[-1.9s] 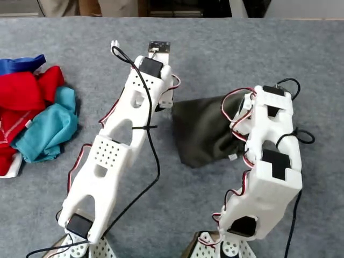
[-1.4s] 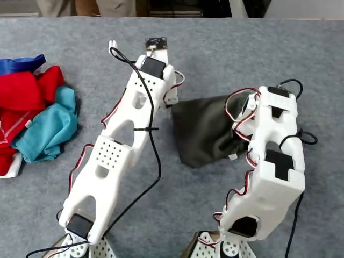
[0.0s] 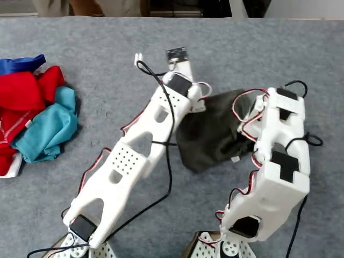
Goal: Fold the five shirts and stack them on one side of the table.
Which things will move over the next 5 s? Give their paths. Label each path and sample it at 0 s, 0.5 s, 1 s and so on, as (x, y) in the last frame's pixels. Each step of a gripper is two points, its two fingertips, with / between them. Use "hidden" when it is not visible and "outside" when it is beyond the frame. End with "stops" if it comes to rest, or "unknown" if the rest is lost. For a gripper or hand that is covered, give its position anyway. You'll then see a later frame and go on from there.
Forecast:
dark olive folded shirt: (220, 128) (260, 160) (297, 200) (307, 219) (305, 218) (305, 218) (305, 218) (305, 218) (305, 218) (305, 218) (310, 219)
left gripper: (188, 112)/(191, 110) (227, 138)/(230, 137) (261, 175)/(265, 176) (267, 191)/(271, 192) (248, 154)/(260, 156) (183, 91)/(192, 90) (178, 87)/(187, 86) (174, 84)/(183, 82) stops
right gripper: (242, 138)/(246, 135) (282, 166)/(286, 164) (320, 219)/(324, 218) (328, 242)/(332, 242) (328, 242)/(332, 242) outside outside outside outside outside outside

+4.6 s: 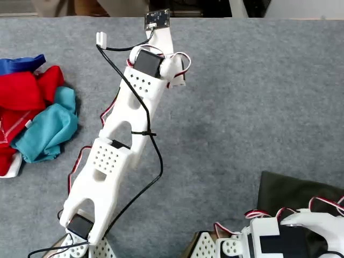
left gripper: (173, 86)/(182, 84) (173, 86)/(182, 84) (173, 86)/(182, 84) (173, 86)/(182, 84) (173, 86)/(182, 84) (171, 85)/(180, 83) (164, 83)/(173, 80) (127, 74)/(136, 70) (90, 65)/(100, 60) outside outside
right gripper: outside outside outside outside (333, 237)/(340, 235) (320, 209)/(327, 205) (276, 210)/(283, 207) (264, 196)/(271, 193) (252, 182)/(259, 179) (218, 167)/(225, 165) (210, 139)/(217, 143)

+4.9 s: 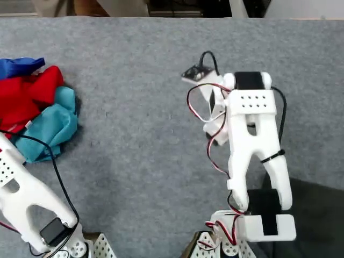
red shirt: (21, 109) (21, 109) (21, 109) (21, 109) (23, 107) (24, 106) (25, 106) (28, 106) (46, 113) (87, 128) (128, 144)
left gripper: outside outside outside outside outside (43, 68)/(53, 57) (34, 81)/(41, 74) (23, 86)/(28, 81) (40, 99)/(45, 96) (101, 123)/(106, 120) (161, 148)/(166, 145)
right gripper: (210, 140)/(217, 144) (209, 136)/(216, 140) (209, 137)/(216, 142) (209, 138)/(216, 145) (208, 139)/(216, 146) (210, 142)/(218, 150) (218, 141)/(225, 149) (217, 145)/(224, 152) (217, 145)/(224, 153) (217, 142)/(224, 148) (217, 138)/(225, 144)

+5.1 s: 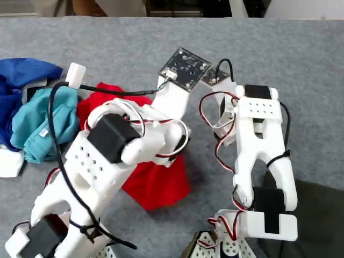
red shirt: (137, 147) (147, 150) (146, 150) (159, 130) (172, 109) (182, 92) stops
teal shirt: (46, 124) (46, 124) (46, 124) (46, 124) (46, 124) (43, 124) (30, 122) (17, 125) (39, 125) stops
left gripper: (173, 153)/(178, 149) (113, 96)/(117, 91) (54, 111)/(58, 105) (61, 116)/(66, 110) (69, 120)/(74, 115) (65, 125)/(70, 119) (19, 127)/(24, 122) (13, 115)/(19, 109) (69, 85)/(80, 76) (92, 89)/(103, 81) (109, 81)/(121, 71)
right gripper: (217, 138)/(225, 143) (209, 133)/(216, 138) (152, 145)/(159, 149) (172, 122)/(179, 124) (193, 98)/(199, 100) (210, 80)/(215, 80) stops

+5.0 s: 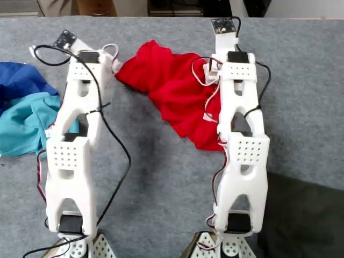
red shirt: (182, 92) (181, 93) (174, 94) (159, 95) (152, 97) (148, 97) (153, 92) (159, 88) (156, 90) (154, 95) (161, 111)
left gripper: (109, 81)/(121, 71) (120, 82)/(124, 78) (101, 69)/(106, 65) (81, 50)/(86, 44) (82, 44)/(87, 39) (81, 41)/(86, 35) (83, 42)/(88, 36) (85, 42)/(90, 36) (84, 37)/(89, 30) (89, 35)/(94, 28) (120, 44)/(126, 39)
right gripper: (210, 78)/(215, 78) (210, 79)/(215, 79) (207, 80)/(215, 81) (197, 90)/(209, 91) (167, 118)/(180, 116) (148, 131)/(159, 127) (175, 115)/(180, 113) (205, 106)/(209, 103) (203, 116)/(208, 113) (203, 125)/(207, 122) (207, 133)/(211, 129)

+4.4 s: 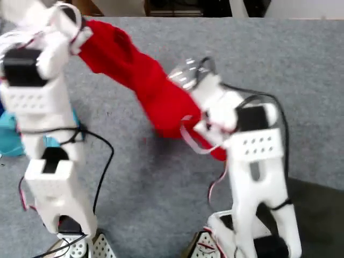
red shirt: (153, 92) (160, 107) (166, 123) (182, 138) (192, 139) (192, 136) stops
left gripper: (83, 33)/(88, 26) (114, 43)/(120, 37) (146, 52)/(151, 48) (187, 74)/(192, 71) (193, 79)/(201, 75) (170, 73)/(180, 68) (148, 103)/(157, 101) (119, 144)/(128, 142) (108, 173)/(117, 171) (90, 170)/(98, 168) (78, 173)/(86, 169)
right gripper: (202, 124)/(206, 120) (206, 131)/(210, 128) (210, 139)/(214, 135) (226, 151)/(231, 147) (247, 162)/(253, 157) (272, 163)/(279, 157) (281, 159)/(289, 154) (277, 157)/(285, 152) (273, 158)/(281, 153) (267, 165)/(275, 162) (276, 145)/(282, 153)

